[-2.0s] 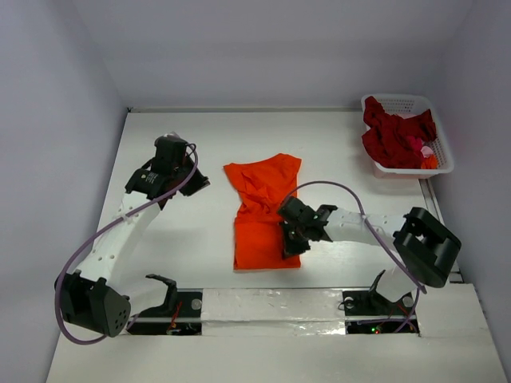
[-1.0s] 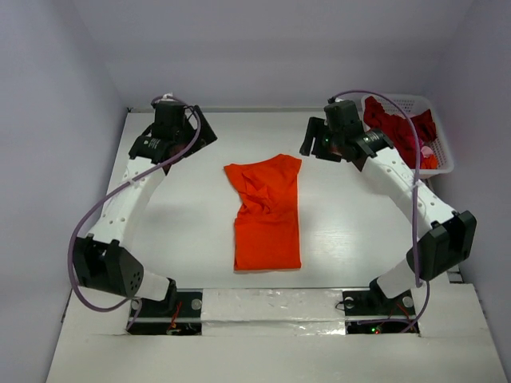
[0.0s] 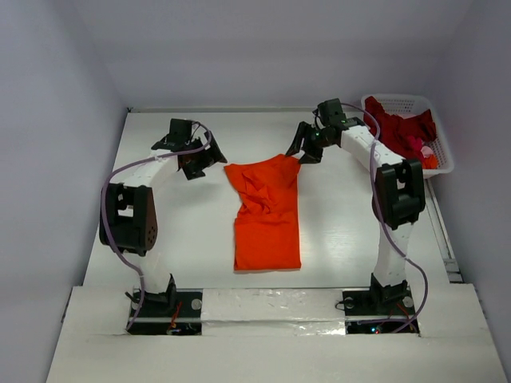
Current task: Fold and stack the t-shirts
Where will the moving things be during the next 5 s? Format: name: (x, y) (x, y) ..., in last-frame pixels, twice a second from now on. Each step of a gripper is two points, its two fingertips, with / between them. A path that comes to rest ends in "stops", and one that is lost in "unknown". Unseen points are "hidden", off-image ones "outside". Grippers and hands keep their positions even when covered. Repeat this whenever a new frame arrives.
robot's left gripper: (205, 173)/(226, 161) (221, 175)/(236, 161) (220, 176)/(229, 161) (227, 176)/(231, 165) (224, 171)/(228, 162) (222, 169)/(227, 159) (219, 175)/(224, 166) (221, 172)/(227, 163) (223, 172)/(229, 163) stops
robot's right gripper: (287, 155)/(298, 162) (295, 139)/(306, 146) (295, 139)/(306, 146) (296, 139)/(307, 146) (296, 139)/(306, 146) (295, 139)/(305, 146) (295, 141)/(304, 148) stops

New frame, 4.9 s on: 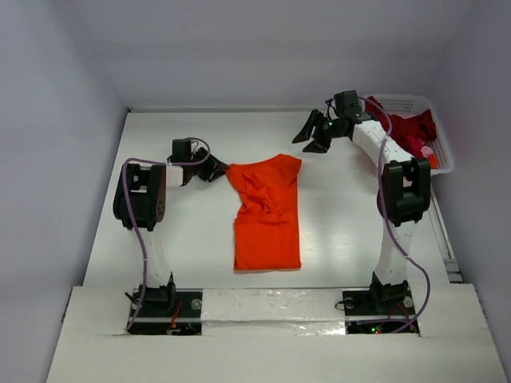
robot's right gripper: (293, 142)/(303, 150) (293, 142)/(303, 150) (293, 142)/(303, 150) (299, 146)/(310, 154) (297, 159)/(307, 167) (290, 155)/(300, 163) (293, 157)/(302, 164) (294, 157)/(304, 165) (295, 154)/(305, 161) (294, 154)/(304, 162) (293, 160)/(302, 167)

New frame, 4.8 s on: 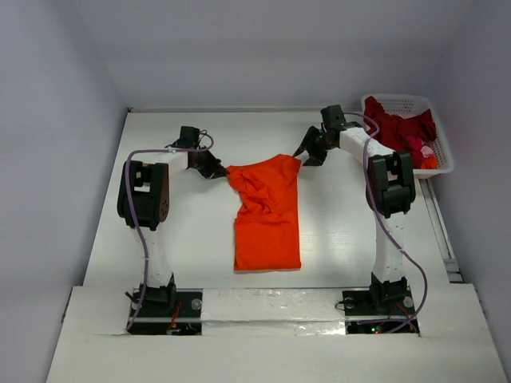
orange t-shirt: (266, 212) (266, 212) (266, 212) (266, 210) (265, 207) (263, 200) stops
robot's left gripper: (228, 174)/(229, 173) (228, 173)/(229, 171) (228, 173)/(229, 171) (228, 167)/(229, 166) (225, 160)/(226, 159) (223, 153)/(224, 152) (224, 149)/(224, 148) (222, 152)/(223, 151) (220, 153)/(221, 152) (217, 155)/(218, 154) (218, 163)/(219, 161)
robot's right gripper: (293, 157)/(303, 164) (293, 161)/(299, 166) (295, 162)/(297, 164) (295, 158)/(295, 158) (293, 157)/(293, 157) (291, 145)/(291, 145) (290, 146)/(290, 146) (288, 144)/(288, 144) (285, 143)/(285, 143) (291, 156)/(291, 156) (293, 164)/(293, 164)

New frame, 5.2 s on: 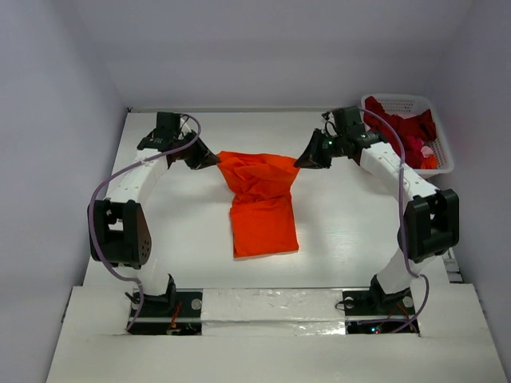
orange t-shirt: (261, 202) (261, 203) (263, 213) (263, 216) (263, 220) (264, 224) (264, 227) stops
robot's left gripper: (218, 161)/(219, 160) (217, 162)/(218, 161) (218, 183)/(219, 181) (217, 183)/(218, 182) (214, 198)/(216, 197) (213, 209)/(215, 208) (210, 239)/(219, 233) (218, 214)/(219, 214) (231, 204)/(232, 203) (248, 204)/(250, 203) (253, 214)/(254, 214)
robot's right gripper: (295, 165)/(295, 165) (298, 175)/(298, 175) (296, 188)/(296, 188) (298, 203)/(298, 203) (303, 209)/(303, 209) (310, 220)/(310, 220) (306, 234)/(323, 238) (320, 235)/(320, 235) (292, 206)/(292, 206) (277, 216)/(277, 216) (272, 231)/(272, 231)

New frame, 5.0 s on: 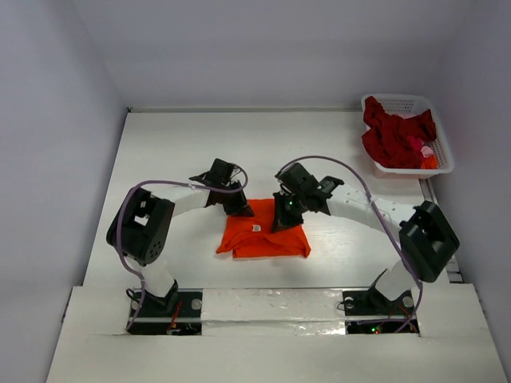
orange t-shirt: (264, 229) (265, 229) (267, 230) (269, 232) (271, 233) (271, 233) (271, 233) (270, 232) (269, 222) (270, 211) (270, 199)
robot's left gripper: (253, 214)/(254, 214) (257, 214)/(258, 214) (257, 215)/(258, 214) (257, 214)/(258, 214) (260, 208)/(261, 208) (257, 195)/(258, 194) (253, 203)/(254, 203) (253, 211)/(254, 210) (251, 200)/(252, 200) (243, 189)/(244, 188) (239, 174)/(240, 173)
robot's right gripper: (272, 231)/(272, 231) (293, 256)/(293, 256) (272, 237)/(272, 237) (278, 247)/(278, 247) (288, 256)/(288, 256) (275, 221)/(275, 221) (275, 230)/(275, 230) (274, 230)/(274, 230) (272, 226)/(272, 226) (271, 203)/(271, 203) (272, 192)/(272, 192)

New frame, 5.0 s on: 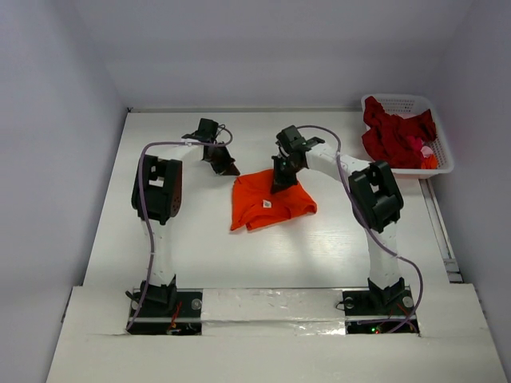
robot's left gripper: (239, 174)/(240, 173) (236, 170)/(237, 169) (250, 174)/(251, 173) (258, 188)/(259, 187) (259, 188)/(260, 187) (258, 188)/(259, 187) (257, 187)/(259, 186) (247, 177)/(248, 176) (236, 171)/(237, 171) (236, 176)/(240, 173) (241, 176)/(245, 174)
robot's right gripper: (272, 192)/(272, 192) (276, 184)/(276, 184) (281, 182)/(281, 182) (292, 209)/(292, 209) (295, 205)/(295, 205) (302, 195)/(302, 195) (306, 206)/(306, 206) (297, 174)/(297, 174) (291, 177)/(291, 177) (282, 180)/(282, 180) (281, 181)/(281, 181)

